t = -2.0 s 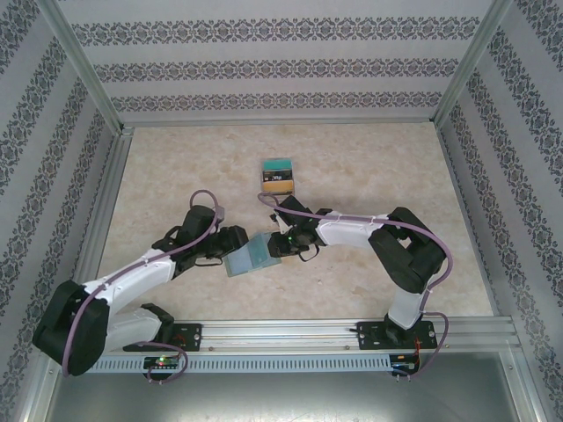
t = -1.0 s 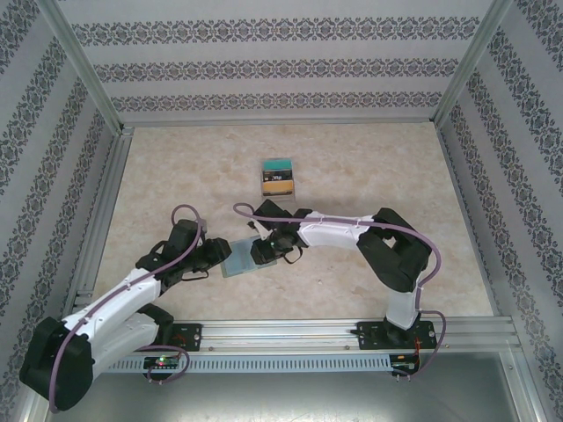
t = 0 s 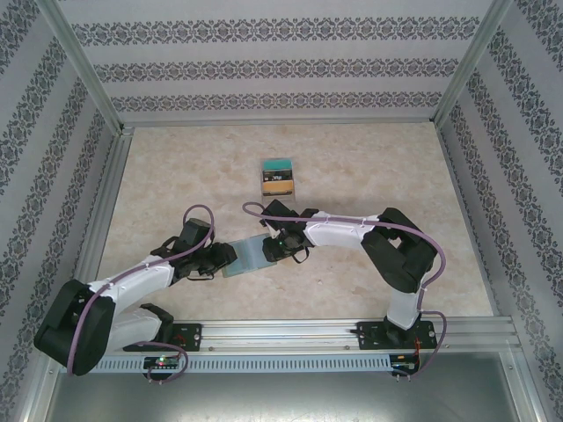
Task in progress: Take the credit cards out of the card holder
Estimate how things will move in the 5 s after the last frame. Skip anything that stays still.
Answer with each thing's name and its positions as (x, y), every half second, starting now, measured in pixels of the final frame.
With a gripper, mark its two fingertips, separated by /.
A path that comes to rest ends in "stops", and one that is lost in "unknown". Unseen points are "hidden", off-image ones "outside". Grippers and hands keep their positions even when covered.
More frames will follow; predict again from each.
teal credit card: hidden hidden (243, 254) (241, 253) (241, 253) (242, 253) (243, 253) (254, 248) (265, 243) (275, 230) (275, 186)
robot's left gripper: (227, 261)/(235, 257) (233, 258)/(242, 252) (233, 255)/(252, 244) (233, 255)/(254, 243) (231, 255)/(253, 243) (233, 254)/(253, 243) (233, 254)/(253, 243) (233, 254)/(253, 243) (232, 254)/(253, 242) (225, 252)/(247, 240) (209, 226)/(233, 216)
robot's right gripper: (270, 255)/(277, 253) (270, 256)/(277, 253) (270, 255)/(276, 253) (275, 250)/(282, 248) (258, 242)/(261, 242) (253, 247)/(257, 248) (250, 248)/(253, 250) (251, 249)/(251, 249) (268, 246)/(268, 246) (282, 233)/(283, 233) (292, 179)/(292, 178)

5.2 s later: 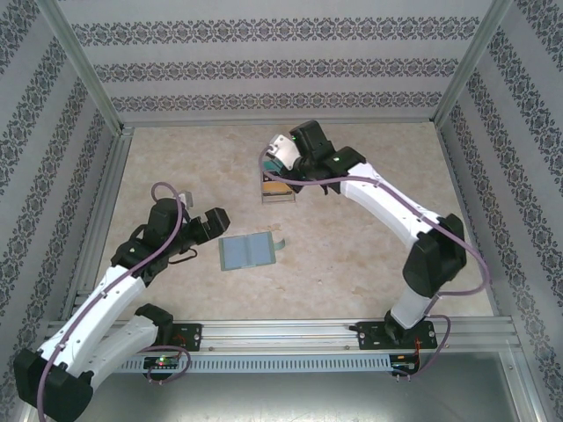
robot's left gripper: (200, 228)/(225, 218) (184, 236)/(211, 225) (181, 240)/(208, 227) (181, 240)/(208, 227) (181, 240)/(209, 228) (183, 244)/(210, 232) stops
robot's right gripper: (286, 170)/(287, 170) (280, 165)/(280, 165) (281, 165)/(281, 164) (280, 171)/(280, 170) (280, 161)/(281, 153) (281, 156)/(285, 146) (283, 176)/(288, 161) (284, 176)/(290, 161) (284, 167)/(292, 153) (280, 180)/(288, 165) (282, 174)/(290, 159)

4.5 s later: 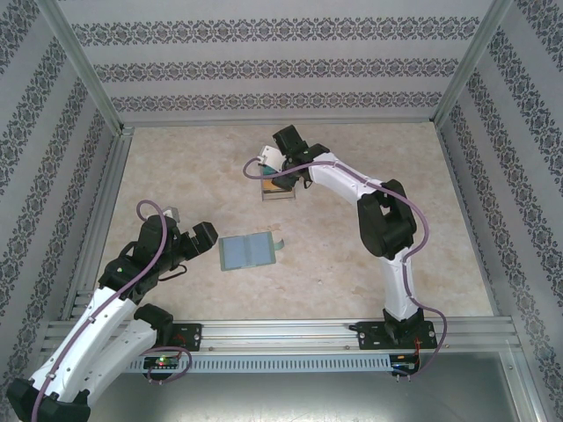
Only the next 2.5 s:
robot's left gripper: (186, 244)/(212, 231) (186, 244)/(212, 231) (185, 244)/(212, 231) (179, 241)/(209, 229) (158, 218)/(189, 213) (155, 207)/(185, 203)
robot's right gripper: (280, 180)/(288, 165) (282, 174)/(290, 159) (282, 170)/(291, 155) (297, 163)/(322, 143) (358, 193)/(391, 190) (365, 195)/(396, 196)

